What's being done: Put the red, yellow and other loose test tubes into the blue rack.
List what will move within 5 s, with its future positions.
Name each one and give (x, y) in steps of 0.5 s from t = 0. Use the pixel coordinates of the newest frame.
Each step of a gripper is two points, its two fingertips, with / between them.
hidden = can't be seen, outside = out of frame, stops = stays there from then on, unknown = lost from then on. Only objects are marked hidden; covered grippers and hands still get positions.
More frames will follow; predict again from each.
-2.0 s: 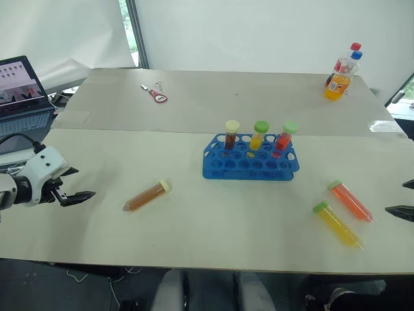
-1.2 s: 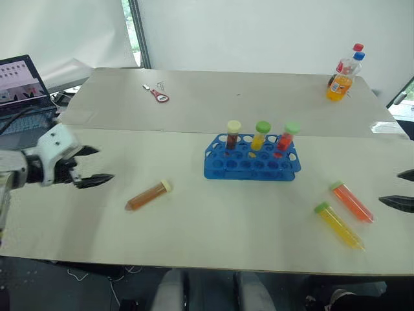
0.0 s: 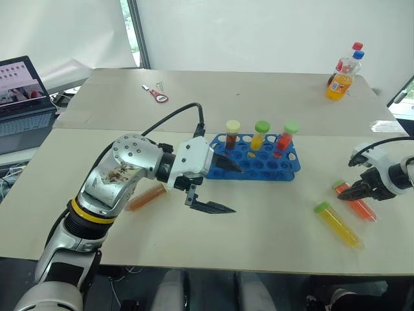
red test tube with green cap: (355, 201) (344, 167) (302, 146) (292, 146) (293, 148) (294, 150) (295, 154) (296, 157) stops
yellow test tube with green cap: (339, 225) (339, 225) (339, 225) (339, 225) hidden hidden hidden (342, 228) (326, 218) (293, 190) (275, 162)
left gripper: (243, 172)/(236, 212) (232, 171)/(228, 207) (235, 155)/(239, 191) (233, 157)/(237, 192) (237, 156)/(243, 189) (242, 163)/(245, 198) (247, 177)/(245, 215) (252, 191)/(244, 232) (242, 182)/(237, 220) (228, 168)/(229, 202) (224, 158)/(229, 192)
right gripper: (343, 191)/(337, 197) (334, 159)/(329, 163) (307, 134)/(292, 139) (298, 133)/(282, 137) (301, 136)/(285, 137) (310, 155)/(293, 159) (325, 184)/(307, 193) (340, 214)/(321, 228) (324, 208)/(311, 219) (294, 183)/(282, 190) (280, 155)/(266, 159)

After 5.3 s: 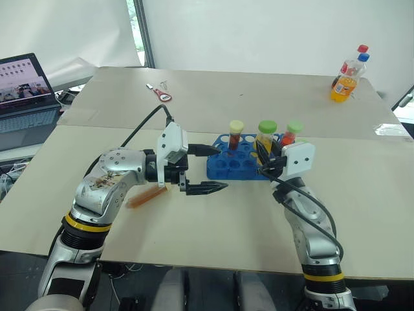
yellow test tube with green cap: (264, 144) (264, 148) (264, 153) stops
brown test tube with cream cap: (148, 196) (146, 195) (145, 195) (143, 193) (145, 192) (171, 169) (219, 143) (241, 141) (244, 143) (241, 149) (236, 153)
left gripper: (222, 152)/(228, 185) (199, 154)/(207, 184) (170, 159)/(179, 185) (154, 172)/(161, 192) (152, 180)/(157, 195) (177, 161)/(181, 173) (224, 134)/(229, 144) (245, 132)/(251, 140) (247, 135)/(254, 143) (240, 138)/(253, 155) (198, 145)/(212, 169)
right gripper: (272, 139)/(256, 140) (266, 151)/(251, 161) (259, 167)/(243, 189) (245, 178)/(234, 209) (239, 177)/(228, 209) (252, 182)/(240, 213) (279, 179)/(260, 203) (291, 179)/(267, 198) (293, 181)/(268, 199) (293, 173)/(266, 189) (309, 154)/(283, 176)

